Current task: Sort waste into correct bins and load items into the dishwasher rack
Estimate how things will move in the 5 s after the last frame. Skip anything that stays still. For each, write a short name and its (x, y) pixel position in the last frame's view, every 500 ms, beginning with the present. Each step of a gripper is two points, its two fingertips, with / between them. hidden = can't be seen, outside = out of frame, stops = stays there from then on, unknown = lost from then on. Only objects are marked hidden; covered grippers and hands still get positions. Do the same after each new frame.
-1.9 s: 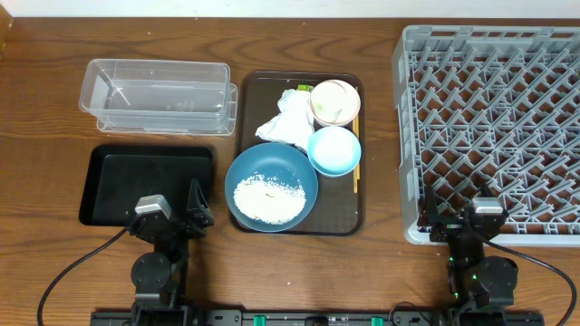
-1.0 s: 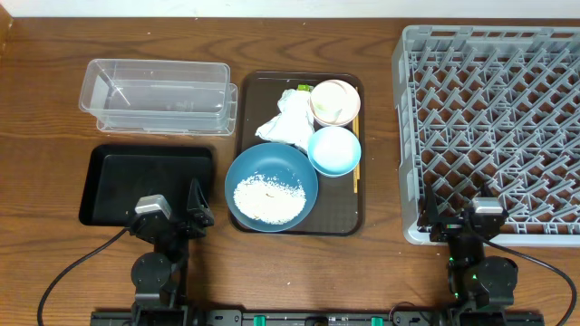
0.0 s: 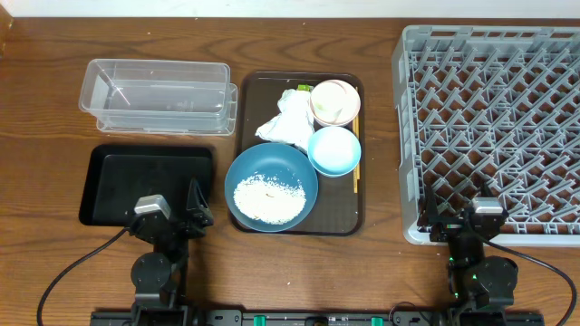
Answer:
robot's left gripper: (154, 189)/(194, 181) (168, 177)/(203, 175) (187, 169)/(222, 173) (235, 135)/(266, 142) (265, 164)/(305, 180) (285, 177)/(322, 201) (299, 180)/(337, 199) (291, 185)/(332, 197) (297, 188)/(336, 205) (294, 188)/(325, 201) (300, 190)/(320, 198)

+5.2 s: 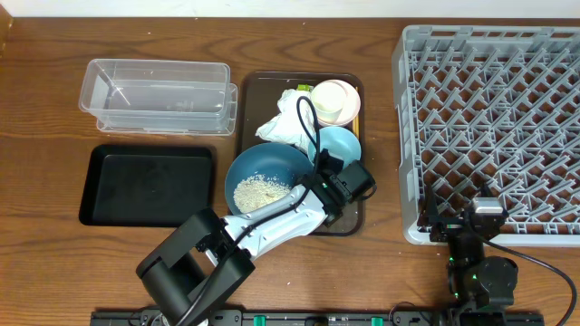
large dark blue bowl: (271, 187) (271, 187) (270, 186) (271, 180) (262, 170) (218, 148) (192, 157) (188, 153) (183, 154) (171, 153) (164, 157)
white rice: (269, 199) (269, 199) (267, 197) (267, 191) (257, 181) (217, 161) (192, 178) (186, 178) (176, 186) (160, 192) (157, 192)
robot's left gripper: (301, 191)/(319, 197) (304, 192)/(315, 196) (310, 192)/(314, 193) (314, 188)/(315, 188) (308, 177)/(309, 177) (269, 140)/(270, 140) (221, 127)/(222, 126) (205, 123)/(206, 122) (184, 121)/(185, 120) (159, 121)/(159, 121) (125, 125)/(124, 125)

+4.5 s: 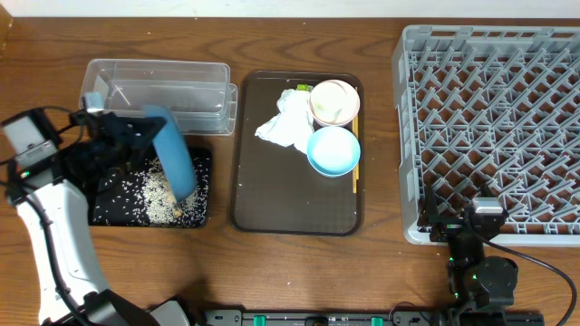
large dark blue bowl: (171, 153) (164, 157) (157, 161) (155, 158) (195, 164) (251, 188) (267, 187) (270, 188) stops
robot's left gripper: (159, 121)/(159, 121) (125, 125)/(124, 125) (128, 129)/(127, 129) (130, 132)/(129, 131) (200, 144)/(200, 143) (291, 185)/(292, 186) (308, 189)/(309, 189) (301, 181)/(319, 187) (219, 128)/(246, 125) (81, 191)/(100, 155) (81, 212)/(96, 171)
robot's right gripper: (429, 184)/(480, 184) (429, 184)/(480, 184) (429, 184)/(480, 184) (429, 184)/(480, 184) (429, 184)/(480, 184) (429, 184)/(480, 184) (429, 184)/(480, 184) (429, 184)/(480, 184) (429, 184)/(480, 184) (429, 184)/(480, 184) (437, 175)/(491, 175)

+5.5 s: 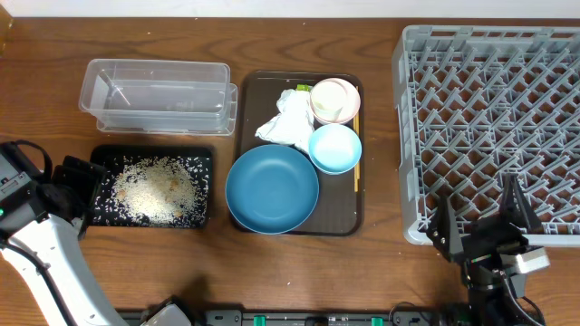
small light blue bowl: (334, 149) (334, 149) (334, 149) (334, 149) (334, 149) (334, 149) (334, 149) (335, 150) (336, 150) (363, 144) (442, 129)
robot's right gripper: (446, 193)/(506, 174) (394, 102)/(438, 66) (311, 136)/(341, 101) (300, 113)/(339, 88) (294, 110)/(328, 104) (286, 136)/(328, 131) (300, 138)/(324, 137) (308, 146)/(324, 145) (309, 149)/(315, 149) (310, 142)/(310, 142) (336, 102)/(336, 102)

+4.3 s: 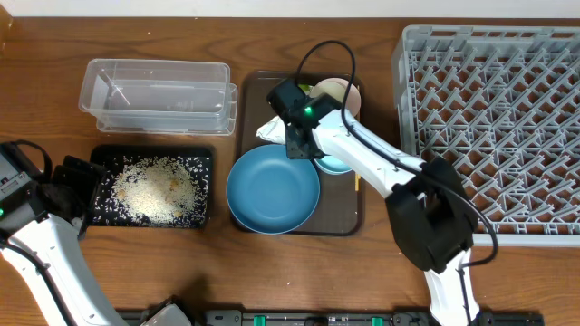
small light blue bowl: (337, 149) (416, 134) (495, 119) (544, 114) (548, 123) (553, 132) (556, 134) (564, 138) (566, 137) (562, 129) (560, 134)
robot's right gripper: (311, 148)/(311, 148) (314, 121)/(314, 121) (447, 69)/(447, 69) (574, 98)/(574, 98) outside (570, 124)/(570, 124) (566, 126)/(566, 126) (578, 134)/(578, 134) outside (574, 122)/(574, 122) (574, 128)/(574, 128)

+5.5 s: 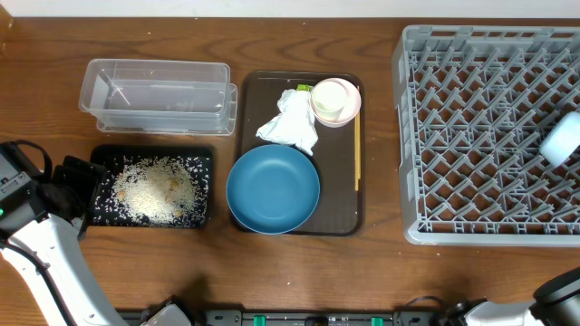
small light blue bowl: (564, 139) (548, 124) (548, 126) (547, 126) (547, 126) (547, 127) (543, 128) (571, 131) (570, 134) (560, 136) (561, 139)
robot's right gripper: outside outside (574, 116)/(578, 130) (550, 87)/(569, 101) (531, 98)/(553, 111) (506, 106)/(525, 117) (516, 116)/(516, 116) (557, 105)/(557, 105) (574, 118)/(574, 118) (561, 126)/(561, 126) (563, 127)/(563, 127)

